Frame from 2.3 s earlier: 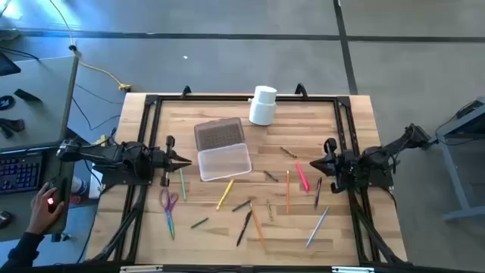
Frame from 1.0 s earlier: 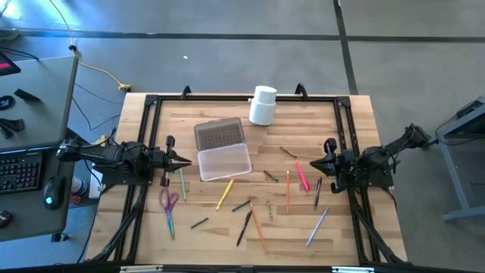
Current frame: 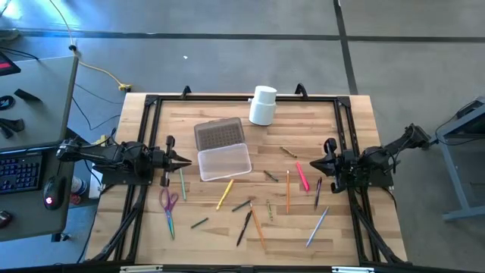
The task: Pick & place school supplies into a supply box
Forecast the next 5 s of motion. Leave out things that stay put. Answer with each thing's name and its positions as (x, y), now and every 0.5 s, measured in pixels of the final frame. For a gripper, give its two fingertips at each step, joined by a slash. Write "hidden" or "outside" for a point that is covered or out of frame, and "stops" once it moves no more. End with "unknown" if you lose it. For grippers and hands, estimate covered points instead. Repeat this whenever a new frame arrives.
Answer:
robot's left gripper: (191, 161)/(191, 164) (191, 163)/(191, 166) (191, 163)/(191, 165) (190, 152)/(190, 155) (189, 145)/(191, 156) (187, 140)/(191, 150) (186, 137)/(190, 147) stops
robot's right gripper: (311, 164)/(311, 164) (311, 164)/(311, 164) (311, 164)/(311, 164) (311, 164)/(311, 164) (312, 162)/(312, 162) (317, 142)/(317, 142) (306, 141)/(306, 141) (287, 140)/(287, 139) (281, 148)/(284, 141) (282, 153)/(286, 148) (282, 153)/(285, 149)

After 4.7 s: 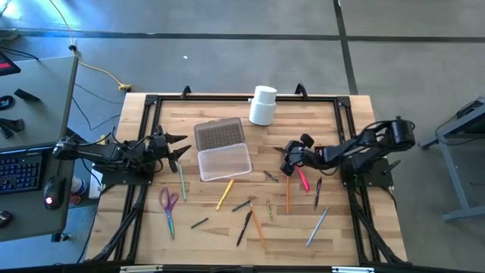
brown crayon: (289, 152) hidden hidden hidden hidden hidden (228, 160) stops
robot's right gripper: (282, 154)/(285, 149) (281, 152)/(283, 150) (268, 141)/(268, 141) (229, 151)/(229, 150) (220, 160)/(220, 159) (220, 159)/(221, 155) (239, 170)/(240, 166) (270, 183)/(273, 180) (270, 179)/(273, 177) (265, 176)/(266, 175) (256, 173)/(256, 173)

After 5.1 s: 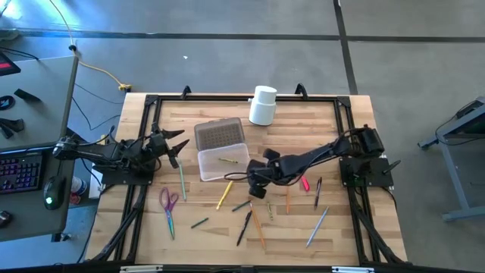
robot's right gripper: (255, 173)/(255, 172) (228, 151)/(228, 151) (230, 151)/(230, 151) (228, 150)/(228, 148) (235, 148)/(237, 145) (257, 160)/(260, 156) (267, 183)/(271, 180) (263, 194)/(267, 192) (266, 199)/(269, 197) (283, 176)/(287, 175) (283, 174)/(287, 173)

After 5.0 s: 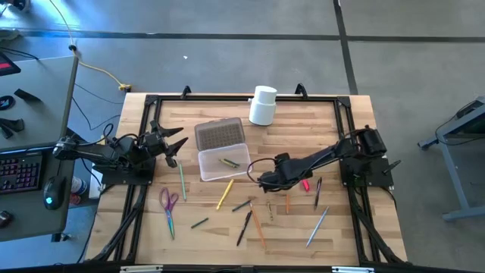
orange pencil: (288, 192) (288, 192) (288, 192) (288, 192) (289, 191) (269, 177) hidden hidden hidden (231, 175) (231, 175)
robot's right gripper: (283, 174)/(287, 173) (285, 173)/(288, 172) (285, 171)/(289, 170) (286, 172)/(289, 172) (284, 171)/(285, 171) (260, 160)/(260, 160) (214, 147)/(214, 146) (209, 152)/(209, 152) (214, 147)/(214, 146) (214, 148)/(215, 144) (249, 164)/(252, 160)

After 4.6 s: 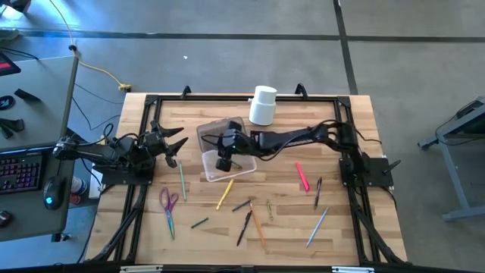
pink highlighter: (302, 177) (302, 177) (302, 177) (302, 177) hidden (259, 150) (235, 152) (230, 153) stops
robot's right gripper: (213, 148)/(215, 143) (262, 170)/(266, 166) (299, 184)/(303, 182) (305, 183)/(309, 181) (303, 182)/(305, 181) (261, 157)/(262, 157) (236, 156)/(237, 155) (237, 160)/(239, 157) (240, 155)/(242, 151) (290, 175)/(294, 173) (304, 194)/(308, 194)

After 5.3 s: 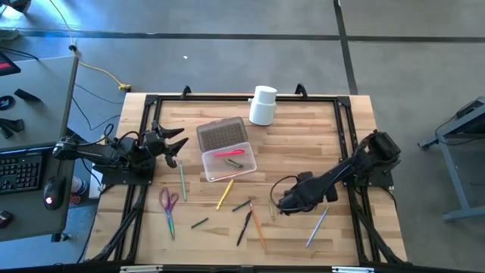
black and grey pen: hidden hidden hidden hidden (256, 154) (236, 157) (230, 163) (227, 166) stops
robot's left gripper: (184, 129)/(188, 139) (184, 129)/(188, 139) (184, 129)/(188, 139) (183, 128)/(188, 138) (182, 127)/(186, 136) (182, 127)/(187, 137) (184, 130)/(189, 140) (189, 143)/(190, 154) (201, 165)/(198, 176) (200, 150)/(201, 160) (191, 154)/(195, 161)
robot's right gripper: (310, 197)/(314, 196) (315, 198)/(319, 198) (312, 199)/(316, 198) (302, 194)/(304, 193) (256, 154)/(257, 153) (235, 160)/(236, 159) (236, 155)/(237, 152) (227, 138)/(230, 134) (223, 133)/(225, 129) (217, 124)/(219, 118) (216, 130)/(217, 125)

